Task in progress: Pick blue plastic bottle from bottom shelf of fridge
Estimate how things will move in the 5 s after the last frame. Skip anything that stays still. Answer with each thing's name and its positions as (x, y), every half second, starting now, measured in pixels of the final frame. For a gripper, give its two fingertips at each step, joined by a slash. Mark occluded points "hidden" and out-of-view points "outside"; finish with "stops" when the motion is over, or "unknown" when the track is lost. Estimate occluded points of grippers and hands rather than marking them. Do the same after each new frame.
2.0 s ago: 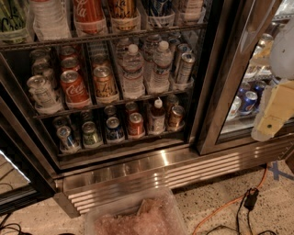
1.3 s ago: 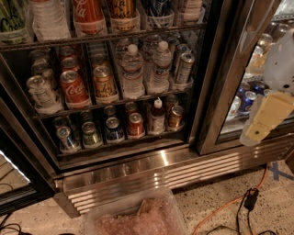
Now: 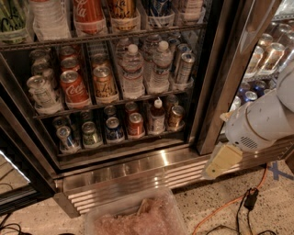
yellow two-finger gripper: (205, 177)/(221, 116) (197, 184)/(216, 130) (185, 198)/(207, 152) (174, 204)/(200, 162) (172, 198)/(200, 158) (167, 190)/(198, 153) (157, 178)/(193, 147) (155, 168)/(192, 140) (152, 166)/(192, 139) (144, 159)/(185, 137) (135, 155)/(176, 136)

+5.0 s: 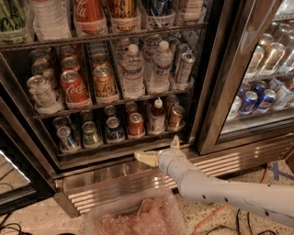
yellow two-finger gripper: (135, 155)/(176, 136) (135, 148)/(177, 130) (137, 143)/(175, 128) (141, 139)/(170, 128) (145, 135)/(166, 128) (145, 131)/(166, 125) (145, 128)/(167, 122) (143, 126)/(165, 120) (144, 124)/(166, 118) (146, 122)/(166, 117) (147, 120)/(165, 116)

